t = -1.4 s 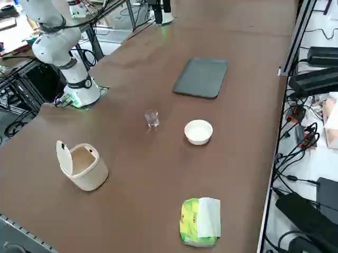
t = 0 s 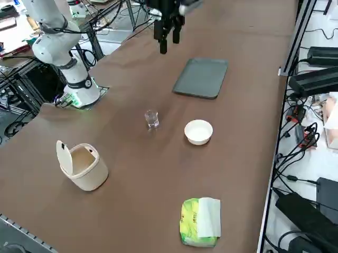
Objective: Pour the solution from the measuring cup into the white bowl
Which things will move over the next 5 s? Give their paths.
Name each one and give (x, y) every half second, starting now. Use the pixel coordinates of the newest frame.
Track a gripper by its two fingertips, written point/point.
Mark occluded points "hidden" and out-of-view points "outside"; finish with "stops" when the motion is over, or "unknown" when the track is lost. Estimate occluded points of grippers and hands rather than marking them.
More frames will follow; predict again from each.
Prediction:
gripper: (163, 54)/(176, 44) (164, 69)/(179, 67) (164, 81)/(181, 85) (162, 92)/(178, 100) (157, 103)/(171, 112) (151, 110)/(163, 119) (147, 113)/(159, 123) (147, 114)/(158, 124) (147, 116)/(158, 126) (148, 119)/(157, 126) (151, 116)/(161, 124)

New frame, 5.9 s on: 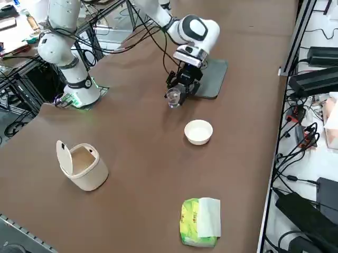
small clear measuring cup: (174, 98) (187, 96) (193, 99) (196, 103) (199, 106) (199, 108) (199, 110) (198, 113) (198, 115) stops
gripper: (167, 98)/(180, 104) (180, 96)/(195, 101) (185, 102)/(201, 106) (188, 105)/(203, 108) (190, 108)/(205, 111) (190, 108)/(205, 110) (189, 109)/(204, 111) (191, 109)/(206, 111) (191, 112)/(207, 112) (194, 112)/(209, 112) (195, 112)/(210, 112)

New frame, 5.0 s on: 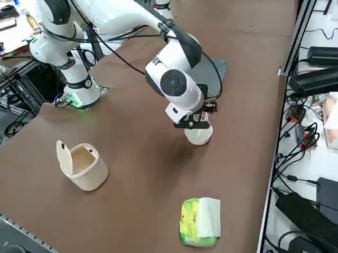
small clear measuring cup: (200, 116) (197, 117) (195, 118) (191, 114) (187, 104) (174, 108) (161, 112) (154, 117) (154, 121) (153, 123) (152, 123)
gripper: (195, 112)/(210, 112) (188, 113)/(204, 113) (187, 114)/(202, 113) (183, 113)/(199, 113) (179, 102)/(194, 107) (163, 99)/(176, 106) (152, 107)/(164, 114) (147, 118)/(159, 125) (148, 121)/(160, 127) (146, 123)/(158, 129) (146, 124)/(158, 130)

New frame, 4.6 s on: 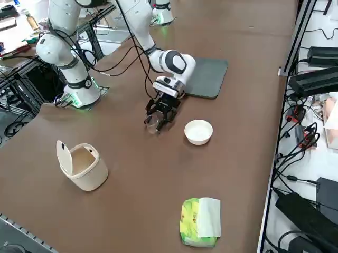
gripper: (146, 124)/(158, 130) (146, 123)/(159, 130) (147, 120)/(162, 128) (152, 115)/(167, 122) (155, 95)/(172, 104) (156, 73)/(174, 81) (158, 65)/(174, 67) (162, 63)/(172, 56) (162, 57)/(170, 44) (165, 41)/(173, 27) (158, 31)/(166, 19)

